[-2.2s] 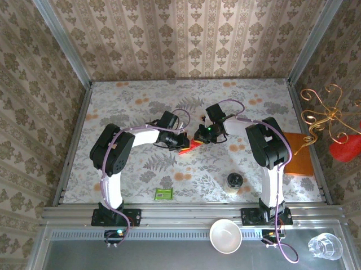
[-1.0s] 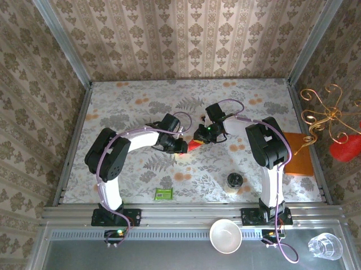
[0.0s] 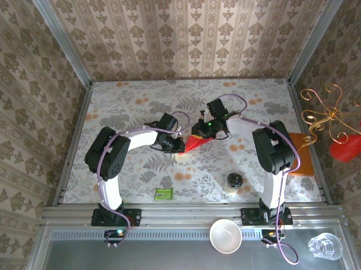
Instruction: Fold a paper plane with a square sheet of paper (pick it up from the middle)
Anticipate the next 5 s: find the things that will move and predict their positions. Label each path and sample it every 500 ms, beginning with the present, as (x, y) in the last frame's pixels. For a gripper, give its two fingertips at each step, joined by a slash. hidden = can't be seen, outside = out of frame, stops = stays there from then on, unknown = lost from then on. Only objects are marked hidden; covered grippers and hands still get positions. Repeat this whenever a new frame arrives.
robot's left gripper: (182, 152)/(184, 151) (182, 152)/(184, 151) (182, 152)/(184, 151) (182, 144)/(185, 144) (190, 146)/(190, 146) (188, 149)/(188, 149) (188, 149)/(188, 149) (188, 149)/(188, 149) (193, 140)/(194, 139) (195, 142)/(195, 142) (195, 142)/(196, 142)
robot's right gripper: (192, 134)/(195, 135) (191, 141)/(193, 142) (192, 143)/(194, 144) (193, 143)/(194, 144) (193, 144)/(194, 144) (193, 143)/(194, 143) (197, 136)/(199, 137) (202, 136)/(204, 136) (201, 137)/(203, 138) (202, 131)/(209, 133) (207, 138)/(215, 140)

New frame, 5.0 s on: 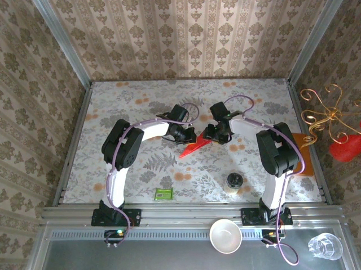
robot's left gripper: (195, 142)/(196, 142) (196, 143)/(197, 142) (197, 142)/(198, 142) (195, 148)/(196, 148) (193, 152)/(194, 151) (193, 152)/(194, 152) (193, 152)/(193, 152) (193, 152)/(193, 152) (193, 152)/(193, 152) (192, 152)/(192, 152) (193, 150)/(194, 150)
robot's right gripper: (207, 138)/(215, 140) (207, 139)/(215, 141) (209, 140)/(215, 142) (210, 141)/(215, 142) (211, 141)/(215, 142) (211, 138)/(217, 140) (199, 141)/(200, 141) (200, 144)/(201, 144) (217, 136)/(217, 136) (208, 135)/(208, 135) (200, 144)/(201, 145)

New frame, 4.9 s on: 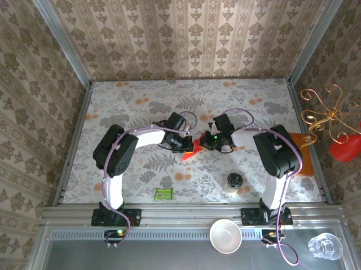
robot's left gripper: (192, 151)/(193, 151) (197, 147)/(197, 146) (195, 150)/(196, 150) (190, 158)/(191, 158) (189, 160)/(189, 160) (191, 147)/(192, 147) (191, 153)/(191, 153) (189, 160)/(190, 160) (186, 165)/(187, 165) (170, 151)/(172, 151) (144, 146)/(158, 140)
robot's right gripper: (200, 145)/(201, 145) (200, 143)/(200, 143) (200, 143)/(200, 143) (200, 143)/(200, 143) (200, 143)/(200, 143) (200, 143)/(200, 143) (200, 143)/(200, 143) (199, 143)/(200, 143) (199, 143)/(200, 143) (200, 134)/(206, 137) (196, 135)/(209, 138)

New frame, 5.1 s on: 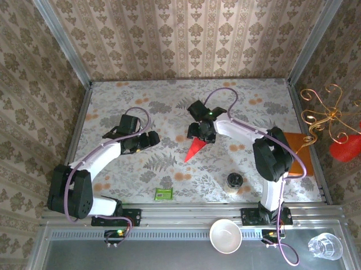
red folded paper: (199, 143) (199, 143) (202, 144) (193, 143) (183, 143) (176, 142) (179, 143) (182, 143) (182, 141) (183, 137) (184, 139)
robot's left gripper: (142, 146)/(157, 140) (141, 147)/(157, 141) (142, 147)/(158, 141) (143, 148)/(158, 142) (143, 145)/(155, 136) (156, 147)/(166, 139) (170, 148)/(178, 142) (173, 144)/(178, 140) (173, 141)/(173, 141) stops
robot's right gripper: (194, 135)/(208, 138) (194, 139)/(208, 140) (199, 141)/(209, 141) (205, 141)/(206, 141) (188, 133)/(188, 133) (184, 141)/(185, 141) (188, 141)/(189, 142) (188, 141)/(188, 142) (191, 140)/(191, 140) (194, 135)/(195, 135) (194, 139)/(196, 140)

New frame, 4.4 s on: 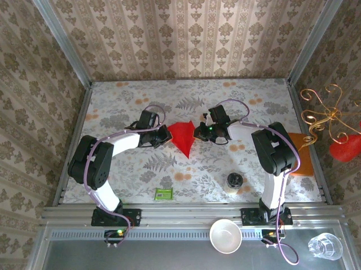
red folded paper: (183, 136) (184, 138) (185, 140) (186, 142) (186, 142) (186, 143) (186, 143) (186, 143) (186, 142) (188, 135) (200, 111)
robot's left gripper: (171, 138)/(171, 138) (172, 140)/(172, 140) (173, 143)/(173, 143) (176, 140)/(176, 140) (176, 140)/(176, 140) (177, 140)/(177, 140) (177, 140)/(177, 140) (177, 140)/(177, 140) (176, 140)/(178, 139) (153, 136)/(163, 130) (138, 140)/(153, 131)
robot's right gripper: (194, 135)/(195, 136) (194, 138)/(196, 139) (195, 139)/(197, 140) (190, 138)/(197, 139) (187, 146)/(194, 147) (182, 149)/(190, 150) (180, 148)/(188, 148) (185, 148)/(189, 149) (185, 149)/(189, 149) (191, 140)/(191, 140) (201, 117)/(201, 117)

